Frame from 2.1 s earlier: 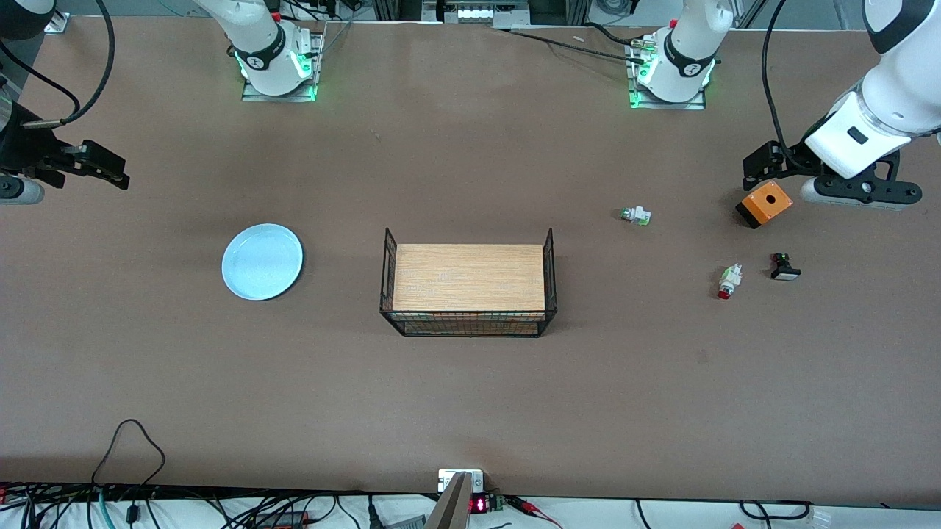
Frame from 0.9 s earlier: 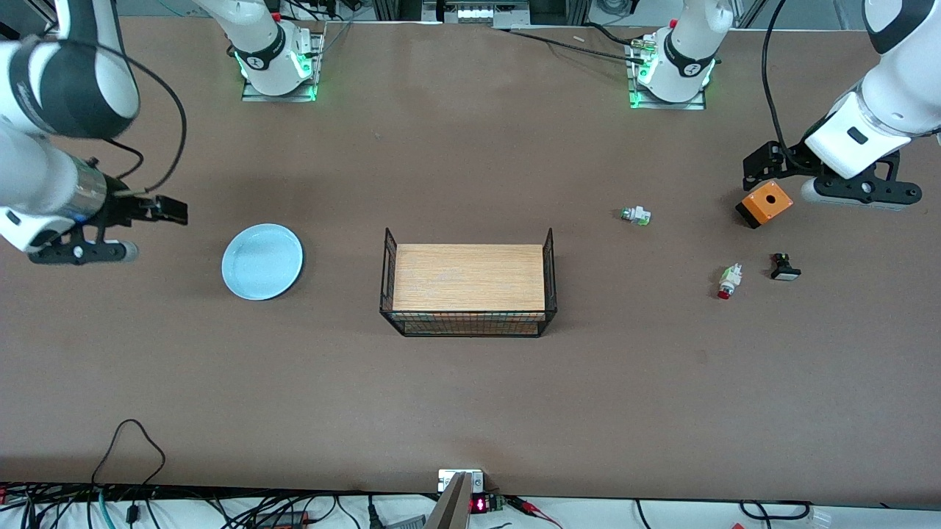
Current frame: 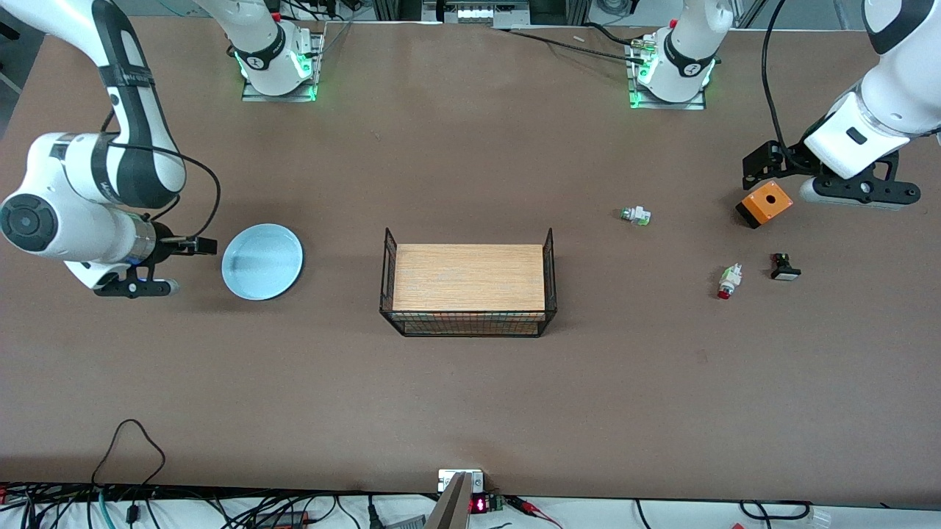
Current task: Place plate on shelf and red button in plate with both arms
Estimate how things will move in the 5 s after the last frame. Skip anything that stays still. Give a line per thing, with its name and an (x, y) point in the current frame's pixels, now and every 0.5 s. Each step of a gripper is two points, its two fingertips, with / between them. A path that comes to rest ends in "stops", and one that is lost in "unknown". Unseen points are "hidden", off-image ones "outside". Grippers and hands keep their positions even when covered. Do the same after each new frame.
light blue plate: (263, 262) (263, 262) (263, 262) (261, 259) (259, 256) (255, 252) (249, 245) (284, 237) (351, 229) (422, 227) (451, 236)
robot's right gripper: (167, 249)/(211, 250) (194, 260)/(233, 260) (196, 261)/(234, 261) (209, 255)/(239, 255) (224, 252)/(227, 252) (209, 248)/(211, 248) (197, 237)/(198, 237) (242, 212)/(243, 212) (324, 181)/(325, 182) (399, 183)/(400, 184) (426, 195)/(427, 196)

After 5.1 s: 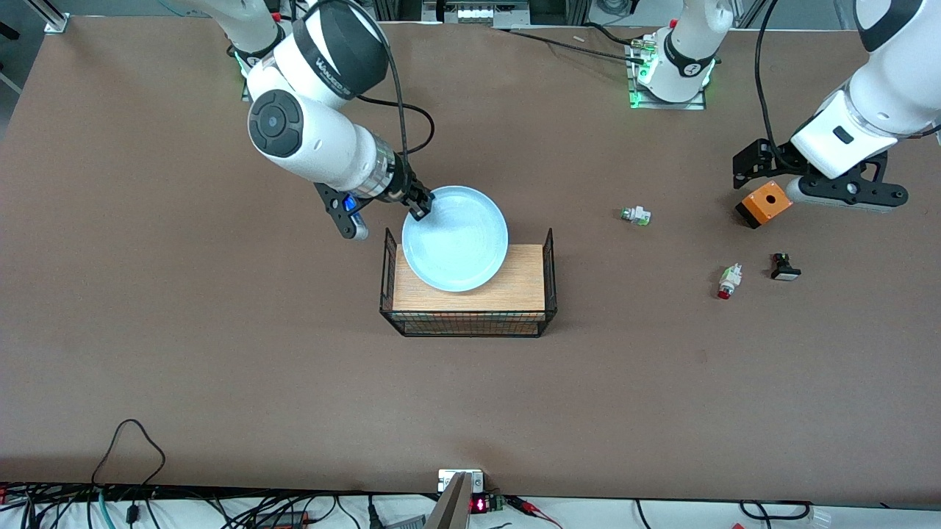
light blue plate: (454, 238) (454, 251) (457, 262) stops
red button with white body: (729, 281) (729, 281) (729, 281) (729, 281) (729, 281) (729, 281) (694, 267) (631, 243) (497, 228) (479, 241) (473, 257)
robot's left gripper: (736, 184)/(792, 191) (735, 186)/(791, 193) (728, 215)/(779, 220) (721, 272)/(762, 287) (715, 280)/(751, 298) (721, 272)/(734, 280) (715, 268)/(727, 276) (626, 228)/(641, 234) (486, 215)/(502, 218) (455, 255)/(470, 257) (455, 257)/(489, 261)
robot's right gripper: (428, 198)/(429, 199) (427, 221)/(427, 222) (432, 224)/(433, 225) (433, 229)/(434, 230) (407, 231)/(424, 254) (333, 210)/(369, 234) (183, 241)/(230, 251) (89, 223)/(142, 226) (77, 219)/(133, 221) (58, 185)/(117, 188) (65, 177)/(122, 180)

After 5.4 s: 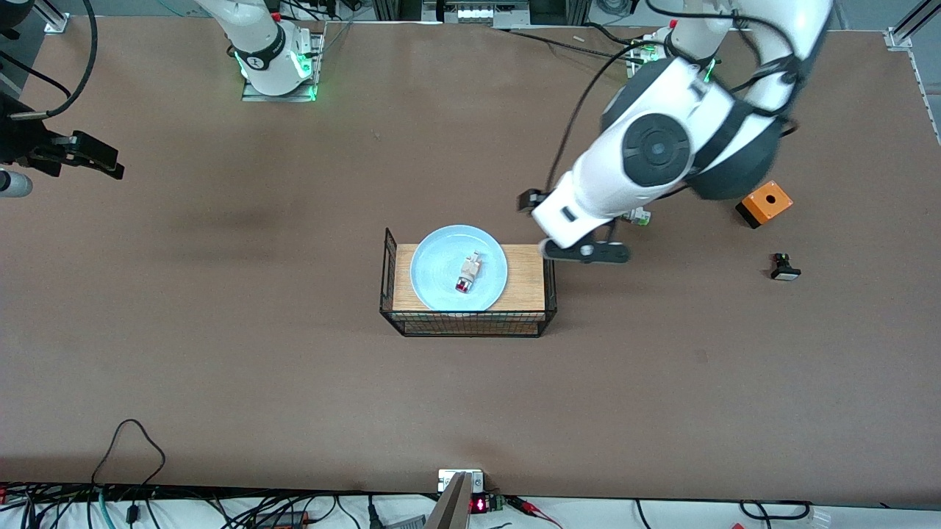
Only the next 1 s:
robot's left gripper: (532, 210)/(581, 214) (649, 204)/(704, 217) (734, 216)/(790, 225)

